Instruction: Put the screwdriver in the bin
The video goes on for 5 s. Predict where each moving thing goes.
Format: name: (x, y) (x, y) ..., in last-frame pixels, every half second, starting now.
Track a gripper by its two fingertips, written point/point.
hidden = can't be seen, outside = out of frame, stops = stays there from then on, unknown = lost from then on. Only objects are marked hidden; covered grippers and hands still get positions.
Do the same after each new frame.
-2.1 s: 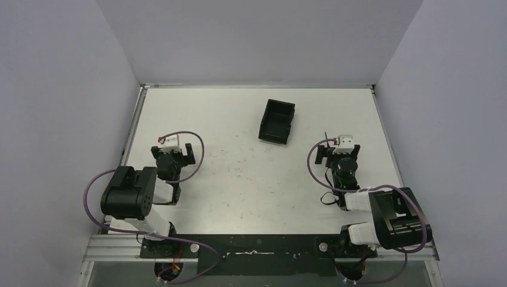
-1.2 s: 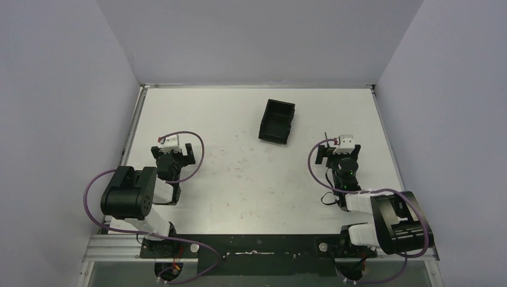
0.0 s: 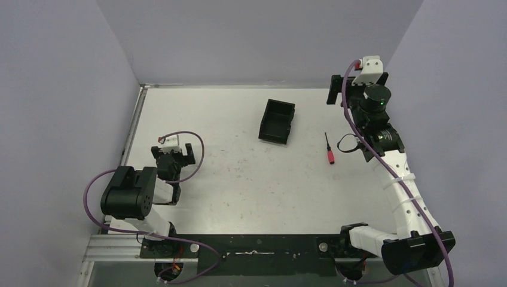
red-handled screwdriver: (330, 150) (330, 150) (330, 150) (330, 150) (330, 150) (331, 148) (333, 145) (347, 108) (338, 93) (306, 92) (281, 95)
right gripper: (330, 102)/(375, 101) (333, 101)/(379, 100) (328, 100)/(368, 101) (327, 123)/(357, 125) (323, 146)/(345, 147) (326, 149)/(339, 150) (331, 145)/(337, 146) (343, 108)/(350, 109) (335, 94)/(341, 95) (303, 94)/(309, 95) (278, 97)/(285, 98)

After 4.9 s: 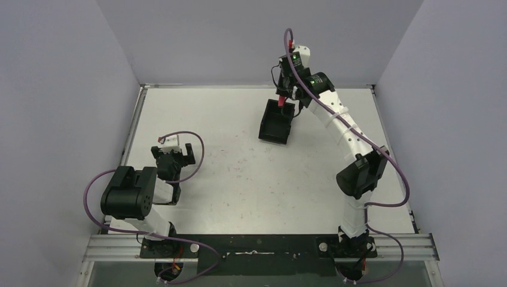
red-handled screwdriver: (283, 90) (277, 106) (275, 119) (274, 123) stops
right gripper: (280, 93)/(286, 94) (274, 108)/(281, 108) (272, 120)/(278, 120) (269, 122)/(281, 123) (268, 117)/(283, 118) (268, 97)/(291, 98) (268, 86)/(303, 87) (306, 84)/(345, 85) (346, 87)/(386, 89) (349, 88)/(391, 90) (344, 87)/(387, 88)

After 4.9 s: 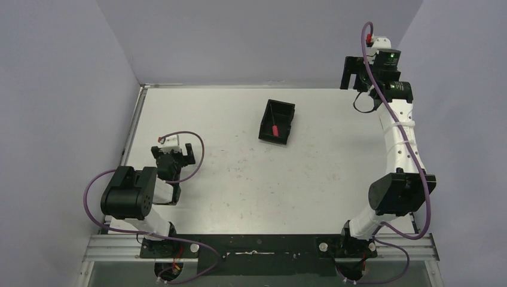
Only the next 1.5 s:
right gripper: (344, 87)/(387, 88) (345, 86)/(387, 87) (339, 100)/(383, 101) (335, 108)/(379, 109)

